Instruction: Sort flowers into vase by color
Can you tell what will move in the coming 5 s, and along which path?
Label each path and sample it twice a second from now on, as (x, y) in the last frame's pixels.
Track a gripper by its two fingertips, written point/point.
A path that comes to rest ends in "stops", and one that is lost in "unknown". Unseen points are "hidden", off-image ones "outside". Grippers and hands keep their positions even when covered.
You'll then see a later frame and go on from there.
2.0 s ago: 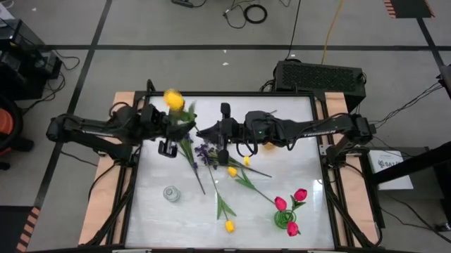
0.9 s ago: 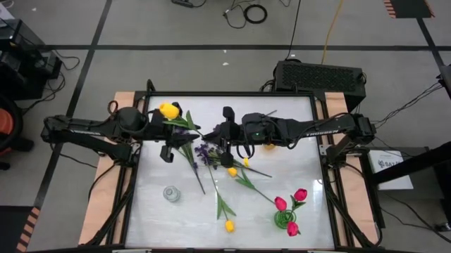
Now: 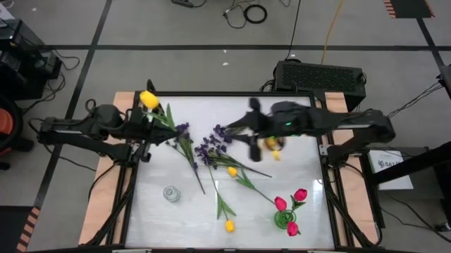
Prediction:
yellow tulip: (159, 115) (165, 139) (162, 149) (159, 159) (157, 168) (160, 168) (172, 172) (174, 170) stops
robot's left gripper: (180, 133)/(180, 133) (175, 155)/(175, 155) (171, 162)/(171, 163) (167, 172)/(167, 172) (166, 180)/(166, 180) (166, 178)/(166, 179) (168, 180)/(168, 187) (163, 174)/(163, 183) (171, 158)/(173, 168) (181, 136)/(182, 146) (202, 120)/(202, 129)
robot's right gripper: (227, 136)/(228, 127) (274, 127)/(275, 117) (278, 131)/(279, 123) (280, 131)/(280, 122) (280, 131)/(280, 122) (280, 131)/(280, 123) (280, 131)/(280, 123) (280, 131)/(280, 123) (280, 131)/(280, 123) (279, 131)/(280, 123) (275, 132)/(276, 124)

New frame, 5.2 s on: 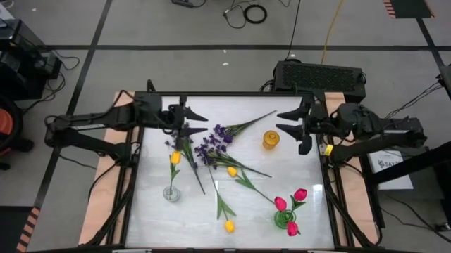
yellow tulip: (223, 205) (223, 205) (223, 205) (223, 205) (223, 205) (223, 205) (223, 205) (223, 205) (226, 203) (229, 194) (229, 176)
robot's left gripper: (208, 121)/(208, 130) (211, 124)/(211, 132) (223, 139)/(222, 147) (223, 153)/(219, 160) (221, 160)/(217, 166) (216, 169)/(210, 173) (214, 172)/(209, 176) (213, 172)/(208, 176) (211, 174)/(208, 176) (209, 174)/(209, 174) (203, 151)/(203, 151)
robot's right gripper: (275, 125)/(276, 117) (246, 132)/(248, 123) (245, 140)/(246, 131) (246, 145)/(247, 136) (247, 149)/(247, 139) stops

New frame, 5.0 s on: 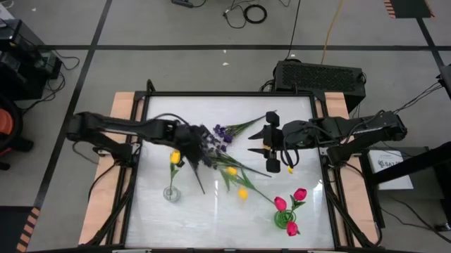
yellow tulip: (229, 176) (221, 126) (208, 101) (205, 119) (207, 130) (208, 129) (210, 127) (212, 125) (211, 126) (209, 127) (208, 128)
robot's left gripper: (203, 151)/(203, 151) (191, 116)/(191, 116) (177, 111)/(177, 111) (191, 136)/(191, 136) (192, 143)/(192, 143) (192, 144)/(192, 144) (191, 140)/(192, 151) (187, 124)/(189, 141) (209, 121)/(212, 137) (212, 123)/(215, 138) (213, 138)/(213, 139)
robot's right gripper: (248, 149)/(248, 139) (248, 153)/(248, 143) (232, 148)/(233, 138) (203, 139)/(204, 128) (192, 145)/(192, 133) (192, 140)/(192, 138) (195, 137)/(195, 136) (206, 139)/(206, 139) (209, 139)/(209, 139) stops

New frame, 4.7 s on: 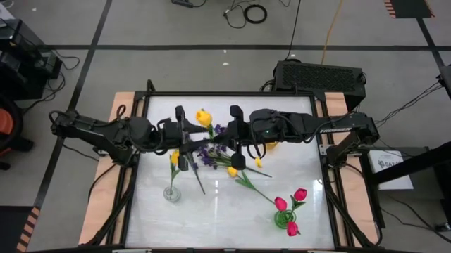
yellow tulip: (208, 127) (208, 129) (208, 129) (198, 131) (181, 135) (147, 152) (142, 168) (144, 184) (146, 201) (150, 205) (155, 209)
robot's left gripper: (212, 129)/(213, 139) (213, 137)/(213, 140) (216, 133)/(216, 143) (216, 139)/(216, 140) (197, 145)/(197, 146) (158, 161)/(158, 162) (158, 185)/(158, 186) (153, 199)/(153, 200) (158, 203)/(158, 203) (162, 205)/(161, 205) (165, 206)/(164, 206)
robot's right gripper: (211, 141)/(211, 141) (212, 142)/(212, 142) (211, 141)/(211, 141) (211, 142)/(211, 142) (215, 154)/(214, 144) (216, 160)/(215, 147) (218, 168)/(216, 155) stops

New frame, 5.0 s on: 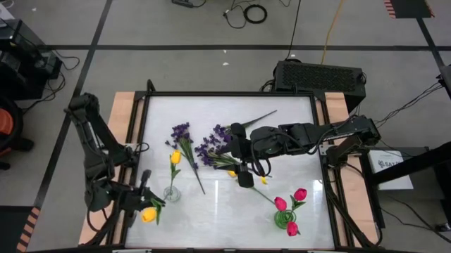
yellow tulip: (155, 209) (159, 212) (167, 212) (168, 204) (171, 199) stops
robot's left gripper: (165, 206)/(164, 206) (167, 206)/(166, 207) (168, 201)/(167, 205) (169, 197)/(166, 207) (164, 180)/(162, 191) (161, 168)/(160, 179) (158, 155)/(157, 165) (158, 152)/(158, 162) (160, 151)/(161, 162) stops
robot's right gripper: (217, 167)/(216, 154) (216, 167)/(215, 154) (216, 167)/(215, 154) (217, 167)/(215, 154) (221, 168)/(220, 156) (234, 164)/(235, 152) (225, 169)/(226, 158) (238, 176)/(240, 166) (245, 188)/(247, 178) (247, 188)/(248, 178) (247, 184)/(247, 183)

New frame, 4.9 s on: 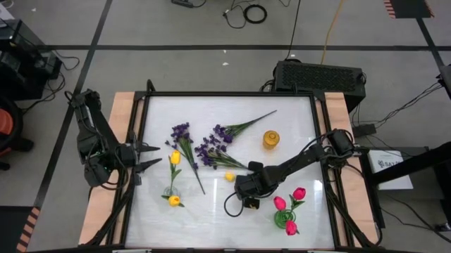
yellow tulip: (247, 187) (235, 170) (227, 140) (222, 116) (212, 115) (199, 123) (186, 131) (180, 134) stops
robot's left gripper: (161, 149)/(162, 160) (161, 149)/(162, 160) (158, 143)/(161, 153) (155, 130)/(159, 141) (167, 126)/(172, 137) (181, 129)/(184, 141) (192, 131)/(196, 148) (193, 136)/(195, 145) (190, 142)/(190, 143) (193, 140)/(194, 148) (193, 134)/(195, 143)
robot's right gripper: (247, 185)/(247, 182) (242, 175)/(242, 175) (221, 142)/(221, 141) (220, 114)/(220, 113) (198, 118)/(198, 117) (182, 131)/(182, 131) stops

